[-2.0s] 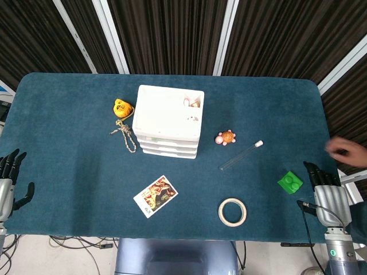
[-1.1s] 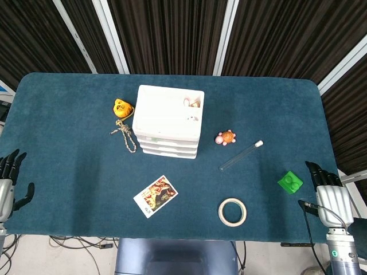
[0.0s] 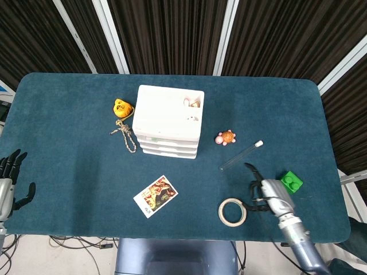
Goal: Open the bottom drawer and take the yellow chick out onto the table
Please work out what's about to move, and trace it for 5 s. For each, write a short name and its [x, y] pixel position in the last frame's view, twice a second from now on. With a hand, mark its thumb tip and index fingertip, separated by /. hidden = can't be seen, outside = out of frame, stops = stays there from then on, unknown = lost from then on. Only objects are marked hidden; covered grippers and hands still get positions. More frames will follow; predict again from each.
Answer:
right robot hand: [242, 204]/[245, 164] [198, 204]/[197, 172] [183, 186]/[182, 161] [178, 179]/[180, 157] [173, 175]/[176, 156] [170, 172]/[171, 155] [164, 172]/[168, 154] [161, 172]/[165, 154] [156, 172]/[161, 153] [154, 172]/[159, 153] [153, 176]/[154, 157]

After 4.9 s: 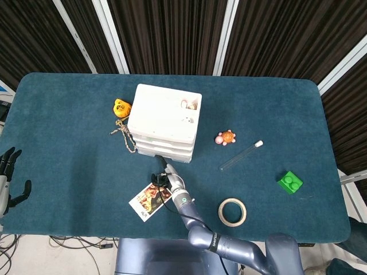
yellow chick toy: hidden hidden [162, 154] [162, 154] [162, 154] [162, 154] [162, 155] [162, 158] [160, 164] [157, 170] [157, 171]
clear plastic drawer: [167, 142] [163, 150] [161, 152] [161, 152] [161, 152] [161, 152] [161, 153] [160, 156] [158, 163] [155, 168] [155, 169]
picture card: [151, 200] [146, 205] [143, 206] stops
red bottle cap: hidden [143, 150] [142, 152] [142, 152] [142, 152] [142, 152] [142, 152] [140, 156] [139, 162] [136, 168] [136, 170]
right robot hand: [153, 175]/[155, 156] [150, 182]/[151, 163] [150, 190]/[146, 173] [148, 194]/[143, 175] [152, 186]/[147, 164] [161, 180]/[157, 159] [162, 183]/[157, 163] [161, 186]/[155, 168] [159, 192]/[153, 176] [157, 198]/[150, 181] [158, 200]/[151, 179]

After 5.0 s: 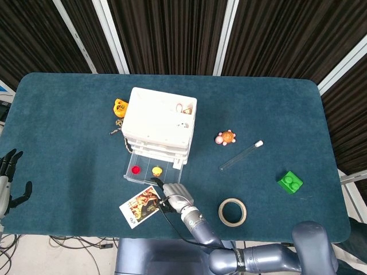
right robot hand: [158, 200]/[151, 179] [161, 190]/[153, 164] [158, 185]/[151, 162] [155, 181]/[146, 161] [153, 180]/[142, 163] [153, 179]/[143, 164] [154, 178]/[145, 166] [154, 177]/[147, 167] stops

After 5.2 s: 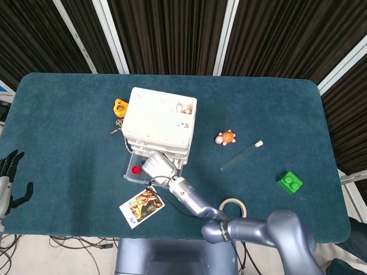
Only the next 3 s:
right robot hand: [154, 174]/[147, 166] [175, 175]/[167, 164] [193, 182]/[188, 174] [194, 185]/[186, 174] [199, 185]/[190, 170] [240, 186]/[236, 159] [284, 196]/[287, 157]

